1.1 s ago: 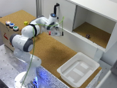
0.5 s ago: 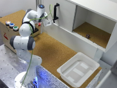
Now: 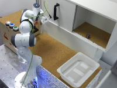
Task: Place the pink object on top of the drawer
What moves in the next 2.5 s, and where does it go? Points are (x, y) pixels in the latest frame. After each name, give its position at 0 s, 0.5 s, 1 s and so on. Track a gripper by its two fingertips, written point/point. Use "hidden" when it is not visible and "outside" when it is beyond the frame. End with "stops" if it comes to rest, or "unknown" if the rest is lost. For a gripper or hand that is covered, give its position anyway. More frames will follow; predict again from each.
pink block: (36, 22) hidden hidden hidden hidden (32, 20)
gripper: (38, 20)/(36, 21) (36, 18)/(35, 20) (32, 18)/(31, 20) (32, 17)/(31, 18) (37, 14)/(31, 17) (38, 15)/(32, 18)

